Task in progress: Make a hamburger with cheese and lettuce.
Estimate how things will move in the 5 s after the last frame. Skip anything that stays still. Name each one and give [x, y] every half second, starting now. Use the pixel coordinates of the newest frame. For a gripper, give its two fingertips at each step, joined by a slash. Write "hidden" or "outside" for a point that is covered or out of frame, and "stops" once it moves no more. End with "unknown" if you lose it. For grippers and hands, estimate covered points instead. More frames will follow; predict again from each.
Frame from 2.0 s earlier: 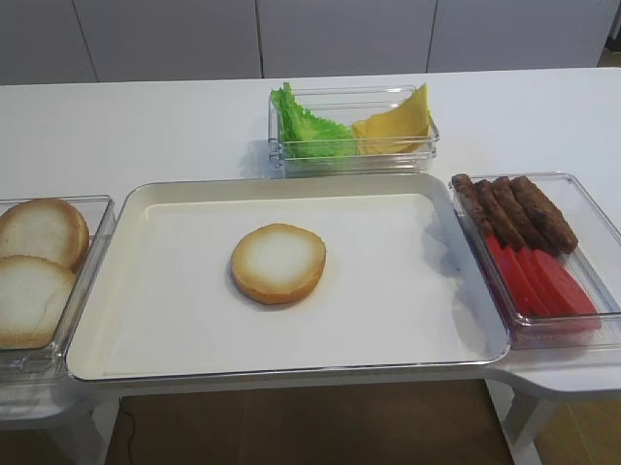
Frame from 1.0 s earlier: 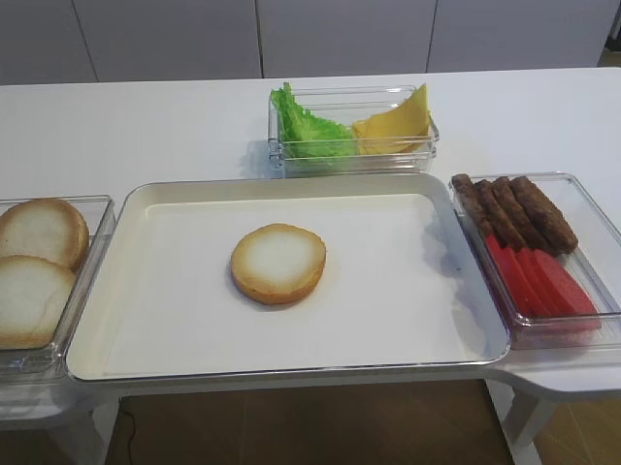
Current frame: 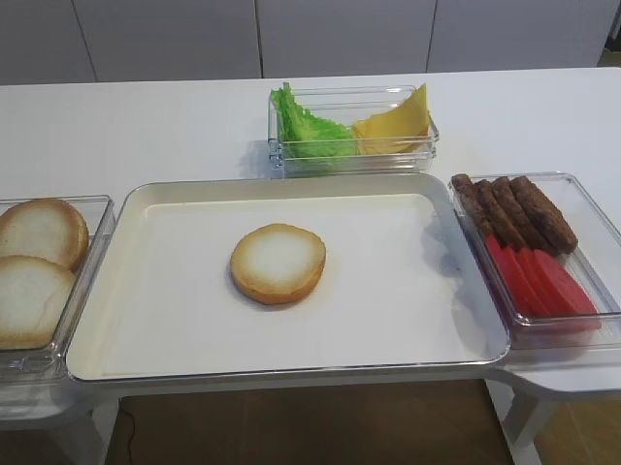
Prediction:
robot's right gripper: outside outside [593, 14]/outside outside/[473, 6] [318, 54]/[357, 67] [285, 78]/[322, 90] [285, 93]/[320, 104] [289, 94]/[316, 103] [294, 99]/[311, 105] [297, 99]/[307, 103] [299, 96]/[301, 96]

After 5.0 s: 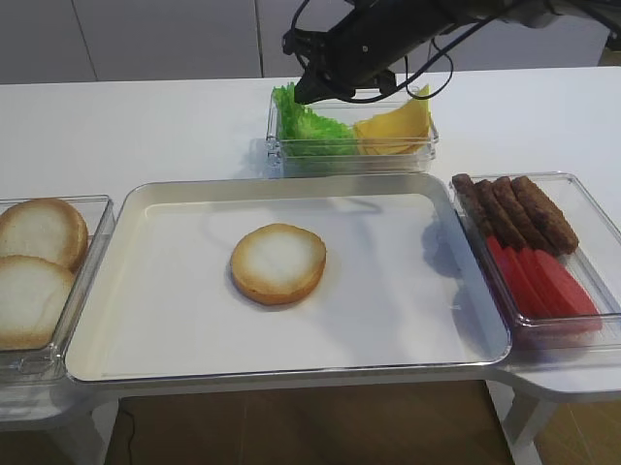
green lettuce leaf: [315, 123] [315, 122] [316, 112] [312, 97] [313, 87] [326, 80] [337, 78] [342, 89] [353, 86] [369, 107] [384, 128]
robot's right gripper: [299, 96]/[301, 96] [299, 94]/[299, 94] [300, 78]/[300, 78] [307, 58]/[307, 58] [309, 41]/[309, 41] [320, 27]/[320, 27] [330, 23]/[330, 23] [336, 30]/[336, 30] [344, 17]/[344, 17] [351, 16]/[351, 16] [376, 65]/[376, 65]

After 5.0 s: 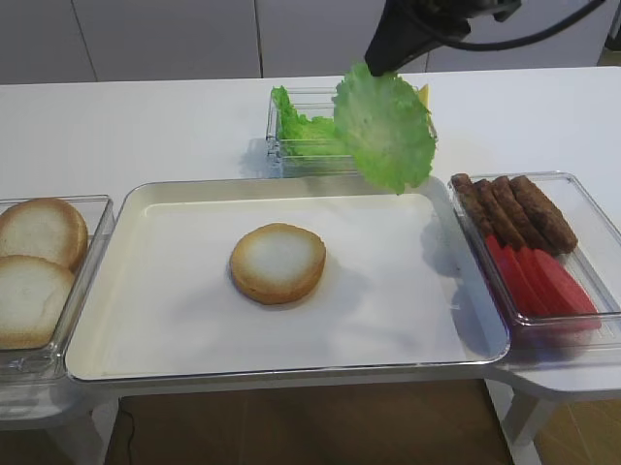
green lettuce leaf: [384, 128] [376, 139] [368, 150] [361, 157] [355, 162] [345, 173] [332, 189] [315, 202] [309, 201] [306, 206] [296, 217]
robot's right gripper: [376, 65]/[376, 65] [367, 96]/[367, 96] [360, 99]/[360, 99] [348, 107]/[348, 107] [348, 104]/[348, 104] [341, 124]/[342, 124] [327, 137]/[327, 137] [304, 159]/[304, 159] [295, 157]/[296, 157] [293, 157]/[293, 157] [280, 169]/[280, 169]

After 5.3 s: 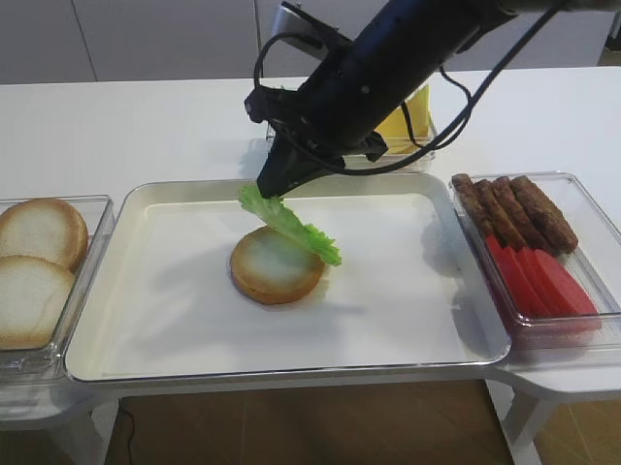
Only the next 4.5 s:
green lettuce leaf: [289, 225] [282, 251] [275, 266] stops
robot's right gripper: [265, 189]/[265, 189] [246, 219]/[247, 219] [222, 228]/[254, 230] [381, 145]/[416, 143] [613, 83]/outside outside outside stops

